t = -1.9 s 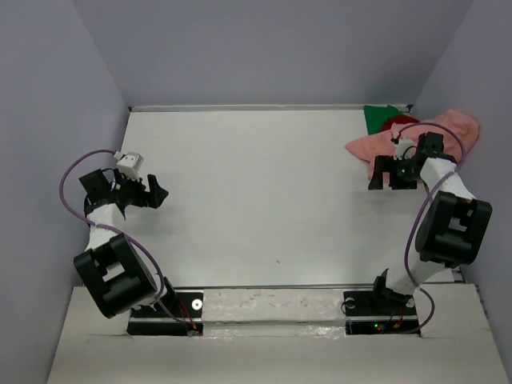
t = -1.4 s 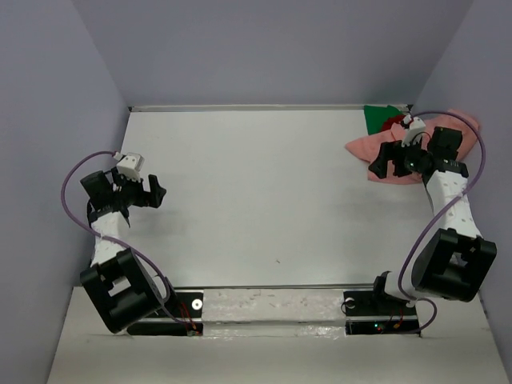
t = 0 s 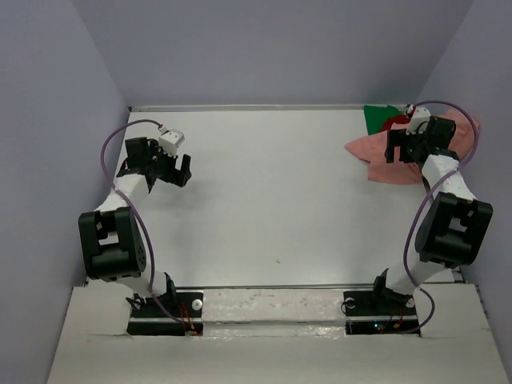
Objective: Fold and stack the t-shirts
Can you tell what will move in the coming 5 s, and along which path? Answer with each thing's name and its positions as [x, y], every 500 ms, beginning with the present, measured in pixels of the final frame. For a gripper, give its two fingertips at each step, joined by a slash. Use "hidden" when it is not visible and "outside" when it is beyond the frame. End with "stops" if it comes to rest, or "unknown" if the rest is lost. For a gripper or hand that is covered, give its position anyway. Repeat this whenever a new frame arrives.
pink t-shirt: [415, 149] [415, 149] [410, 151] [364, 158] [333, 161] [323, 195] [322, 202] [322, 202] [322, 202] [322, 202] [316, 201]
robot's left gripper: [170, 165]/[190, 175] [167, 161]/[188, 171] [163, 159]/[186, 169] [161, 160]/[183, 170] [153, 157]/[177, 168] [152, 158]/[176, 169] [172, 162]/[193, 176] [205, 169]/[220, 185] [228, 167]/[240, 182] [245, 172]/[257, 185] [256, 177]/[256, 177]
robot's right gripper: [386, 152]/[411, 150] [388, 149]/[409, 147] [398, 153]/[398, 153] [365, 143]/[365, 143] [361, 108]/[361, 108] [341, 156]/[354, 147] [345, 205]/[357, 196] [351, 216]/[365, 208] [347, 209]/[361, 203] stops

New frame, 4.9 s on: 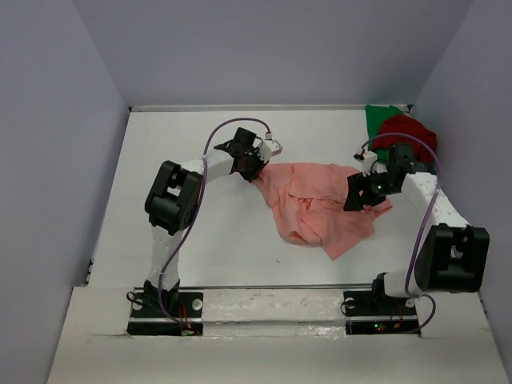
pink t-shirt: [322, 202] [298, 198] [259, 189] [259, 189] [258, 189] [257, 189] [258, 190] [253, 162] [230, 190] [220, 192] [218, 194]
robot's left gripper: [256, 177]/[256, 177] [228, 171]/[228, 171] [198, 168]/[198, 168] [196, 169]/[196, 169] [196, 172]/[196, 172] [194, 174]/[194, 174] [174, 157]/[174, 157] [133, 119]/[133, 119] [134, 128]/[134, 128] [139, 135]/[139, 135] [144, 147]/[144, 147]
robot's right gripper: [344, 208]/[357, 203] [344, 209]/[356, 205] [339, 205]/[349, 201] [316, 185]/[323, 181] [301, 193]/[307, 189] [305, 191]/[305, 191] [324, 169]/[324, 169] [355, 140]/[355, 140] [347, 152]/[369, 134] [316, 181]/[326, 171] [269, 208]/[273, 199]

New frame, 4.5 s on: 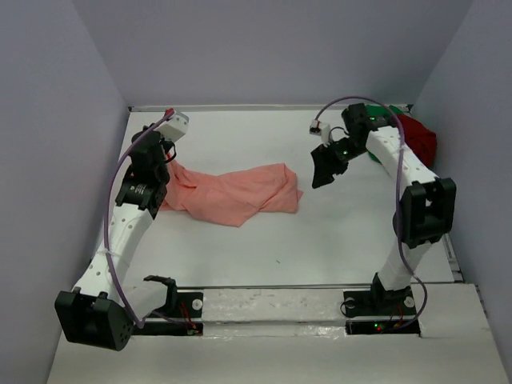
pink t-shirt: [220, 192] [218, 194] [216, 196] [216, 196] [216, 195] [216, 195] [217, 195] [217, 195] [217, 195] [224, 187] [249, 158]
robot's left gripper: [140, 137]/[140, 137] [145, 147]/[145, 147] [148, 154]/[148, 154] [150, 157]/[150, 157] [152, 160]/[152, 160] [153, 162]/[153, 162] [153, 163]/[153, 163] [154, 163]/[154, 163] [154, 164]/[154, 164] [154, 162]/[154, 162] [142, 124]/[142, 124]
robot's right gripper: [312, 186]/[321, 177] [267, 207]/[271, 197] [258, 212]/[263, 199] [250, 212]/[254, 199] [253, 203]/[254, 200] [254, 210]/[258, 196] [257, 206]/[259, 199] [258, 205]/[260, 197] [258, 202]/[260, 197] [267, 181]/[267, 181] [334, 121]/[334, 121]

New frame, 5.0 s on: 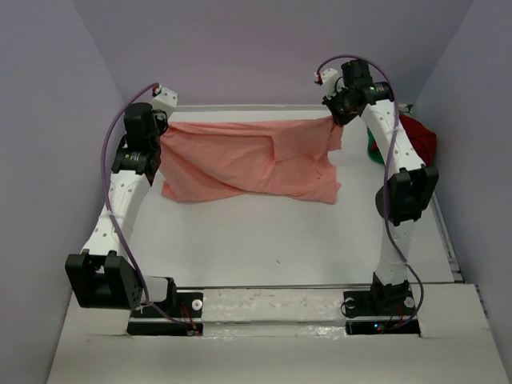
pink t-shirt: [249, 158] [250, 160] [252, 162] [256, 165] [260, 164] [265, 164] [263, 171] [259, 185] stops
robot's left gripper: [142, 123]/[142, 123] [135, 122]/[135, 122] [111, 110]/[111, 110] [145, 115]/[145, 115] [133, 74]/[133, 74] [124, 137]/[124, 137] [111, 102]/[111, 102] [147, 133]/[171, 143] [142, 110]/[171, 122] [154, 190]/[173, 203] [149, 204]/[168, 216]
robot's right gripper: [334, 121]/[334, 121] [361, 98]/[361, 98] [403, 100]/[403, 100] [359, 95]/[359, 95] [361, 62]/[361, 62] [398, 105]/[398, 105] [410, 70]/[410, 70] [336, 127]/[357, 116] [351, 122]/[376, 108] [346, 198]/[365, 187] [337, 206]/[354, 200]

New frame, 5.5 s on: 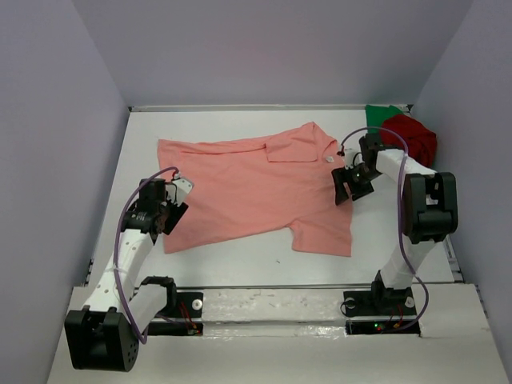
pink t-shirt: [258, 188] [258, 188] [258, 188] [258, 188] [258, 188] [258, 188] [258, 188] [258, 187] [256, 177] [250, 160] [257, 171]
robot's left gripper: [148, 209]/[166, 221] [149, 207]/[163, 217] [150, 214]/[163, 224] [166, 234]/[178, 244] [160, 242]/[170, 252] [160, 245]/[168, 254] [167, 244]/[170, 247] [169, 245]/[169, 245] [160, 194]/[160, 194] [150, 130]/[150, 130] [141, 114]/[141, 114]
robot's right gripper: [336, 203]/[352, 199] [346, 205]/[350, 205] [347, 207]/[347, 207] [346, 207]/[346, 207] [346, 207]/[346, 207] [346, 207]/[346, 207] [346, 207]/[346, 207] [346, 207]/[346, 207] [349, 196]/[349, 196] [359, 100]/[359, 100] [376, 118]/[376, 118]

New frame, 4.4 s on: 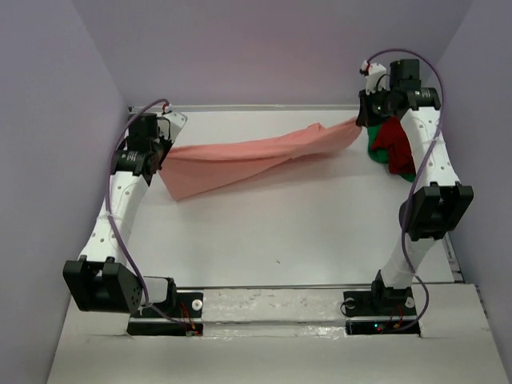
pink t-shirt: [248, 157] [255, 168] [262, 179] [267, 182] [267, 114] [281, 157] [264, 165] [273, 120] [279, 122] [277, 211] [277, 213]
robot's left gripper: [152, 153]/[152, 153] [146, 99]/[146, 99] [103, 114]/[103, 114] [145, 104]/[145, 104] [135, 68]/[135, 68] [135, 126]/[135, 126] [143, 97]/[143, 97] [163, 75]/[163, 75] [140, 115]/[146, 118] [144, 145]/[174, 167] [184, 153]/[202, 167]
robot's right gripper: [358, 124]/[358, 124] [365, 116]/[365, 116] [439, 101]/[439, 101] [376, 94]/[376, 94] [395, 63]/[395, 63] [401, 120]/[401, 120] [388, 88]/[388, 88] [367, 73]/[367, 73] [391, 109]/[391, 109] [381, 150]/[414, 138] [354, 165]/[354, 165]

